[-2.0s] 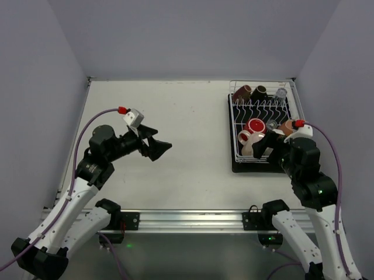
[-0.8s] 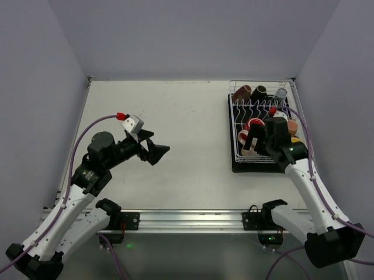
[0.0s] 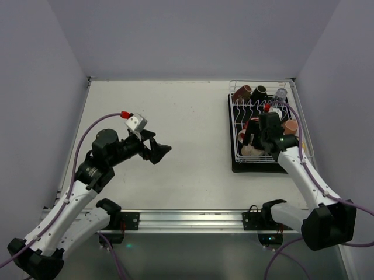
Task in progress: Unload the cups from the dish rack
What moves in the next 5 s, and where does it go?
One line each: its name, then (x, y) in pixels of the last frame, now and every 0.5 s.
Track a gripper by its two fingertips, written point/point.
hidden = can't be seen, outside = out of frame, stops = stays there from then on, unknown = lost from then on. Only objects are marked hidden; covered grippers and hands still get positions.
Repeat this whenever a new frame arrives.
pale pink mug: (252, 143) (252, 139) (229, 135) (216, 141) (211, 141) (192, 139) (173, 117) (135, 115) (123, 119) (121, 121) (121, 121)
robot's left gripper: (156, 134)/(170, 147) (171, 141)/(181, 152) (198, 149)/(202, 157) (206, 146)/(208, 152) (207, 147)/(207, 147) (191, 150)/(191, 150) (173, 117)/(174, 117) (138, 116)/(139, 116) (129, 118)/(130, 118) (122, 118)/(135, 117) (145, 95)/(165, 98)
robot's right gripper: (247, 140)/(266, 145) (250, 134)/(269, 139) (232, 130)/(242, 132) (220, 138)/(224, 139) (216, 139)/(216, 138) (215, 143)/(217, 142) (218, 136)/(225, 136) (221, 146)/(234, 145) (221, 150)/(235, 147) (221, 150)/(235, 148) (241, 140)/(259, 144)

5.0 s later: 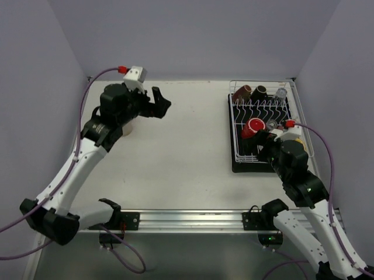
white mug: (272, 142) (272, 142) (272, 142) (272, 142) (272, 142) (273, 136) (255, 132) (219, 142) (210, 143) (189, 145) (160, 121)
robot's left gripper: (149, 99)/(168, 103) (160, 138)/(173, 152) (162, 145)/(176, 161) (162, 145)/(176, 161) (161, 144)/(176, 160) (165, 145)/(178, 160) (193, 146)/(200, 155) (207, 146)/(210, 152) (208, 147)/(208, 148) (189, 150)/(190, 150) (167, 124)/(168, 124)
robot's right gripper: (243, 139)/(262, 143) (266, 132)/(285, 142) (266, 134)/(285, 142) (265, 135)/(283, 143) (265, 136)/(282, 142) (272, 128)/(288, 136) (255, 128)/(268, 133) (223, 140)/(229, 140) (214, 141)/(217, 141) (213, 140)/(218, 138) (219, 141)/(231, 141)

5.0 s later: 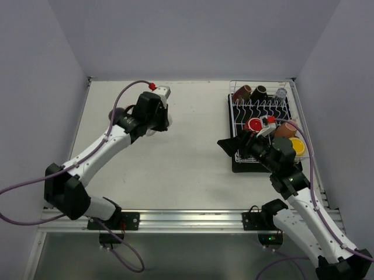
white mug: (160, 121) (151, 118) stops
red mug: (253, 131) (253, 131) (253, 131) (253, 131) (253, 131) (253, 131) (253, 131) (255, 124) (215, 137) (202, 141) (186, 138)
robot's left gripper: (166, 124)/(168, 124) (154, 123)/(155, 123) (150, 120)/(155, 121) (144, 110)/(160, 113) (152, 111)/(171, 118) (150, 137)/(167, 147) (153, 140)/(169, 150) (167, 139)/(178, 150) (197, 146)/(201, 154) (204, 146)/(205, 149) (193, 148)/(193, 148)
robot's right gripper: (219, 141)/(231, 141) (221, 147)/(234, 147) (220, 148)/(234, 148) (228, 137)/(245, 138) (247, 127)/(266, 134) (246, 125)/(265, 132) (245, 124)/(263, 130) (251, 117)/(269, 123) (217, 135)/(225, 134) (208, 143)/(211, 141) (210, 142)/(214, 141)

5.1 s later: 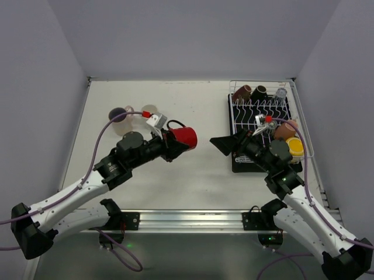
red mug: (183, 138) (182, 123) (174, 120) stops
yellow mug: (292, 148) (292, 148) (292, 148) (292, 148) (292, 148) (292, 148) (292, 148) (289, 148) (288, 147) (284, 141) (269, 135)
robot's left gripper: (187, 145)/(188, 145) (186, 129)/(187, 130) (181, 123)/(182, 124) (175, 124)/(184, 129) (174, 104)/(194, 113) (164, 146)/(178, 160) (158, 155)/(171, 173) (158, 156)/(170, 175) (158, 156)/(170, 174) (158, 155)/(171, 172) (185, 151)/(196, 164)
robot's right gripper: (212, 139)/(220, 138) (221, 144)/(235, 144) (224, 147)/(239, 147) (224, 148)/(239, 147) (234, 144)/(252, 146) (273, 138)/(292, 151) (285, 139)/(304, 152) (285, 139)/(304, 151) (284, 139)/(300, 149) (284, 130)/(300, 143) (271, 126)/(284, 138)

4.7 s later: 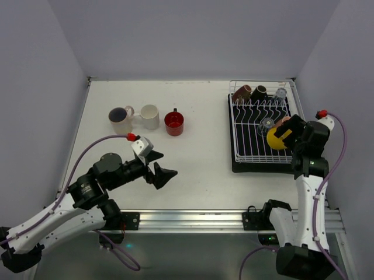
yellow mug: (280, 138) (262, 133) (245, 137) (234, 138) (213, 129) (204, 120) (200, 123) stops
robot's left gripper: (164, 155)/(177, 171) (200, 150)/(211, 160) (225, 138)/(234, 145) (235, 141)/(235, 142) (216, 137)/(217, 138) (215, 119)/(217, 120) (205, 126)/(207, 127) (199, 123)/(211, 129) (189, 96)/(208, 105) (150, 144)/(167, 155) (151, 148)/(168, 159)
robot's right gripper: (280, 128)/(296, 140) (263, 126)/(274, 136) (248, 132)/(253, 134) (237, 138)/(239, 139) (235, 136)/(241, 137) (239, 142)/(251, 143) (242, 146)/(255, 146) (246, 140)/(261, 144) (265, 123)/(283, 132) (278, 119)/(295, 132) (276, 121)/(293, 133)

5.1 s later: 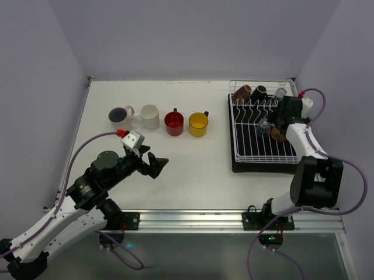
salmon mug: (283, 129) (285, 124) (251, 127) (218, 142) (202, 148) (176, 141) hidden hidden (131, 141) stops
clear glass tumbler: (263, 127) (251, 128) hidden (251, 128) stops
robot's left gripper: (150, 148)/(168, 159) (152, 148)/(169, 160) (180, 147)/(190, 156) (202, 144)/(207, 150) (201, 147)/(201, 147) (169, 142)/(171, 142) (138, 141)/(139, 141) (135, 138)/(137, 138) (129, 133)/(145, 133) (132, 126)/(148, 127) (139, 133)/(155, 137)
robot's right gripper: (276, 121)/(292, 132) (284, 116)/(297, 126) (251, 119)/(262, 124) (215, 144)/(219, 145) (203, 149)/(205, 147) (204, 148)/(210, 146) (210, 153)/(221, 150) (213, 156)/(227, 152) (223, 147)/(230, 145) (243, 126)/(247, 127) (250, 121)/(252, 121)

